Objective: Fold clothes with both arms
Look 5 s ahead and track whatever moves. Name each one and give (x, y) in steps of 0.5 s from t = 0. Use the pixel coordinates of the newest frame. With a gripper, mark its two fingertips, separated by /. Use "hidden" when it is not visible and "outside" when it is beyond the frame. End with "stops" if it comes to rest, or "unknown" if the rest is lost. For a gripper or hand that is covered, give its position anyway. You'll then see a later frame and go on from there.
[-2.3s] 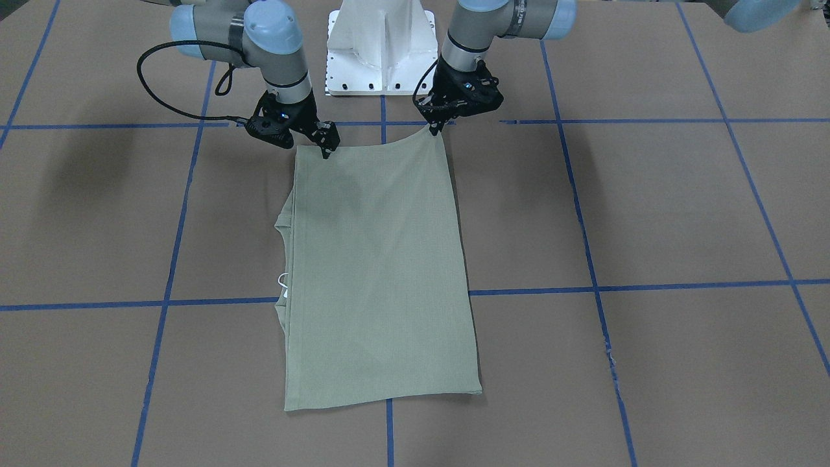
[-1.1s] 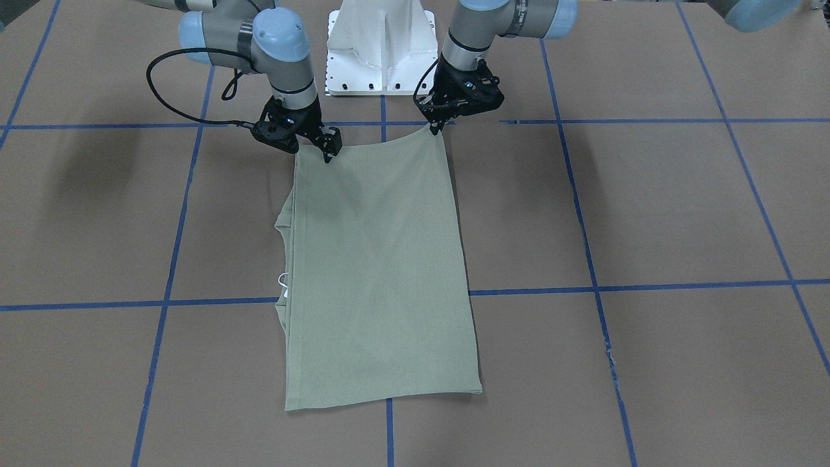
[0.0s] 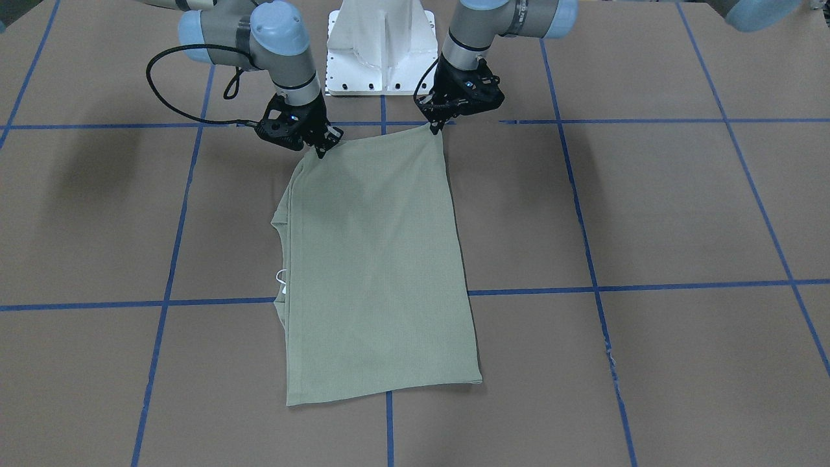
sage green shirt: (376, 269) (381, 244) (385, 216) (387, 189) (389, 207) (390, 224) (392, 238) stops
robot's left gripper: (435, 132)/(434, 132) (432, 113)/(431, 114) (436, 67)/(435, 67) (440, 54)/(439, 54) (443, 87)/(442, 87) (450, 143)/(449, 143) (454, 196)/(453, 196) (464, 231)/(463, 231) (503, 282)/(485, 287) (538, 276)/(494, 285) (637, 271)/(586, 272)
robot's right gripper: (321, 155)/(319, 155) (322, 146)/(319, 145) (323, 99)/(321, 99) (328, 80)/(325, 79) (324, 128)/(321, 127) (328, 182)/(326, 181) (331, 223)/(329, 222) (334, 240)/(331, 239) (338, 282)/(304, 266) (336, 286)/(294, 269) (235, 297)/(184, 290)

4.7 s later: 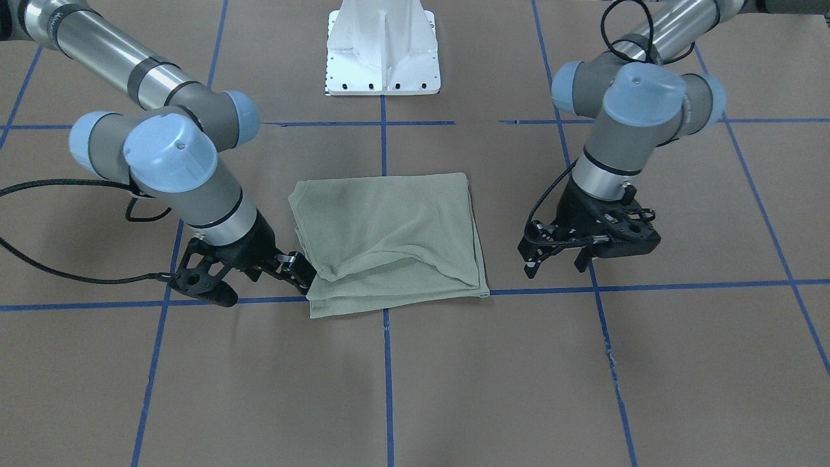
robot's left gripper: (574, 270)/(527, 276) (709, 272)/(652, 270) outside/(809, 244) outside outside outside outside outside outside outside outside
robot's right gripper: (306, 289)/(261, 277) (145, 304)/(88, 302) outside outside outside outside outside outside outside stops

